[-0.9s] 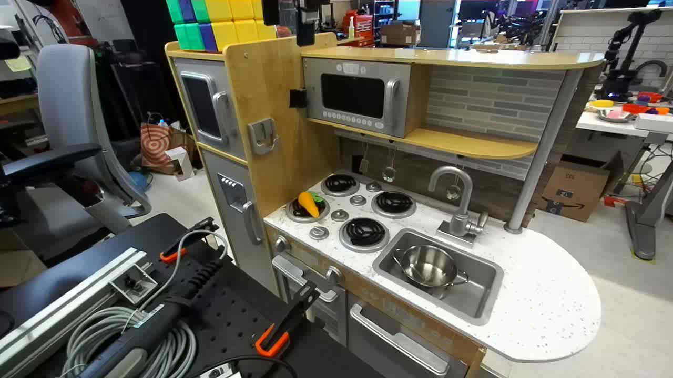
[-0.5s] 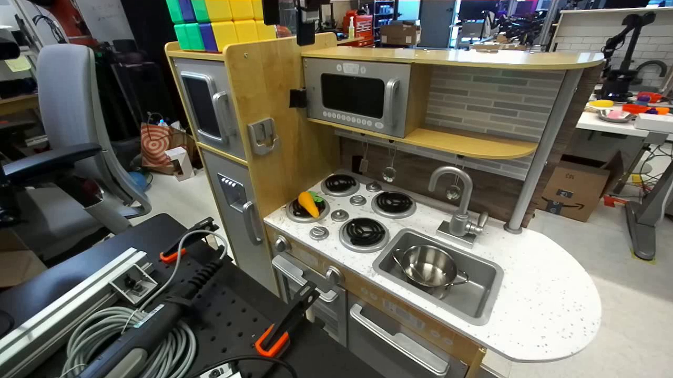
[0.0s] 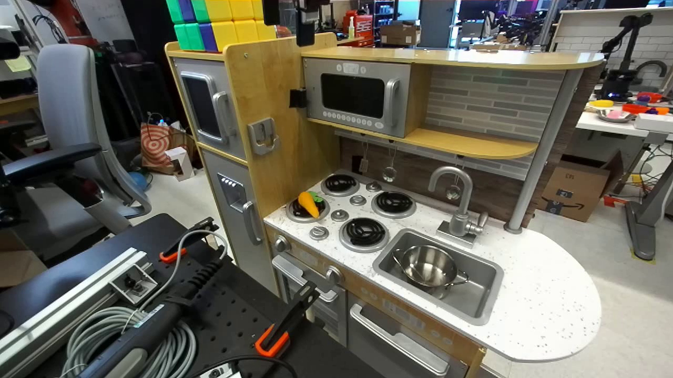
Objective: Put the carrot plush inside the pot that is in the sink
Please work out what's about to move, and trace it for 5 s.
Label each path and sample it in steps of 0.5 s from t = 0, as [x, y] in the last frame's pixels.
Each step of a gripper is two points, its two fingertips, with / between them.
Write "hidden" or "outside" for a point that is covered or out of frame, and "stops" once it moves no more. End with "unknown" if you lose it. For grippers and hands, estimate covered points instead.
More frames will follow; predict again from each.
gripper: [306, 44]/[275, 26] [335, 87]/[310, 65] [330, 167]/[312, 143] [321, 162]/[295, 141] [303, 169]/[265, 149] [300, 177]/[258, 157] [314, 187]/[274, 180] [320, 192]/[285, 191] [324, 187]/[291, 187] [342, 176]/[311, 185] [330, 197]/[300, 204]

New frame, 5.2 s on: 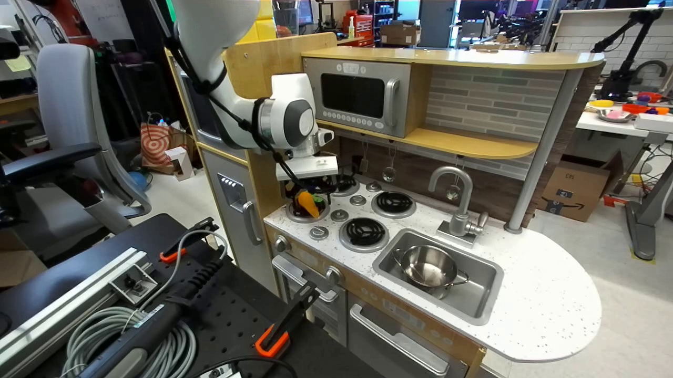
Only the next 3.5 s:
orange carrot plush: [310, 204] hidden hidden hidden [375, 181] [424, 218] [438, 246] [430, 262]
gripper: [328, 202]/[298, 207] [322, 209]/[294, 207] [324, 208]/[309, 207] [325, 203]/[317, 201] [375, 192]/[372, 190] [425, 230]/[422, 227] [437, 249]/[434, 244] [418, 237]/[406, 217]

